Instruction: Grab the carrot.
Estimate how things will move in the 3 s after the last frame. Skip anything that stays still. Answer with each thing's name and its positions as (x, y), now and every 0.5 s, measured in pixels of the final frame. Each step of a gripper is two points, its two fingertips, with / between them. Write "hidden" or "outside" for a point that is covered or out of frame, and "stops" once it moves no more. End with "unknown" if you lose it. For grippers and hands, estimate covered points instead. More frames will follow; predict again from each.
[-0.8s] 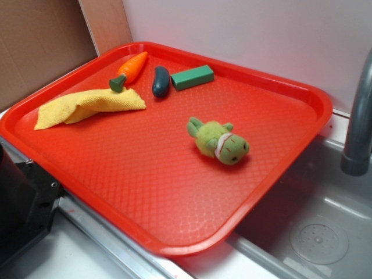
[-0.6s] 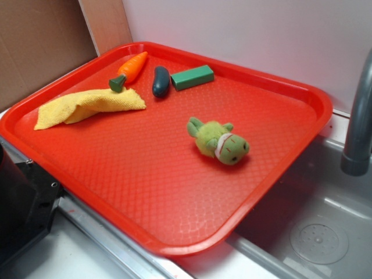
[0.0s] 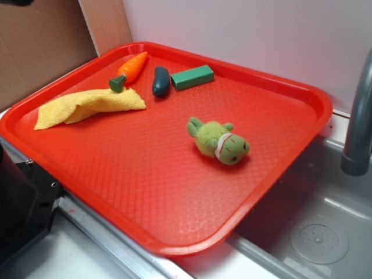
orange toy carrot: (130, 70) (130, 70) (130, 70) (130, 70) (126, 65) (117, 53) (108, 41)
robot's right gripper: outside/(23, 4) (14, 14)/(60, 14) (72, 44)/(115, 43) (109, 66)/(147, 67) (116, 81)/(150, 82) (119, 81)/(144, 82) (103, 49)/(131, 51)

